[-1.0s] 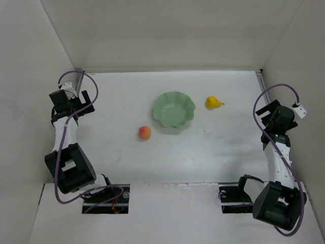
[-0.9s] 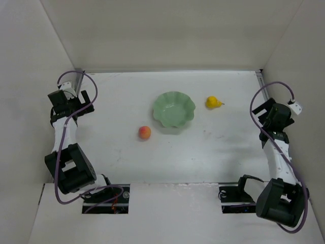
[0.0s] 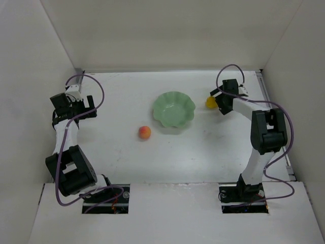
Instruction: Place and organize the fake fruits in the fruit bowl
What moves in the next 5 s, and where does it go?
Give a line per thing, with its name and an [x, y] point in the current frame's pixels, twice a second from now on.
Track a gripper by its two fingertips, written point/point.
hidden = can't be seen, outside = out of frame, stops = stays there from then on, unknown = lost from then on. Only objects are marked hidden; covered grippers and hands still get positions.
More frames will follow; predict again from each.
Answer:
yellow pear: [213, 102] [200, 102] [185, 102] [173, 105] [170, 110] [170, 110] [170, 111] [170, 111] [169, 111] stops
red-orange peach: [145, 132] [145, 132] [145, 132] [145, 132] [145, 132] [145, 132] hidden hidden [185, 107] [181, 109] [178, 111]
robot's right gripper: [213, 96]/[220, 109] [210, 97]/[213, 106] [196, 87]/[204, 94] [166, 102]/[177, 103] [144, 114]/[158, 104] [138, 136]/[149, 124] [137, 135]/[144, 127] [165, 92]/[176, 90] [178, 104]/[194, 104] [212, 88]/[228, 92] [252, 104]/[264, 115]

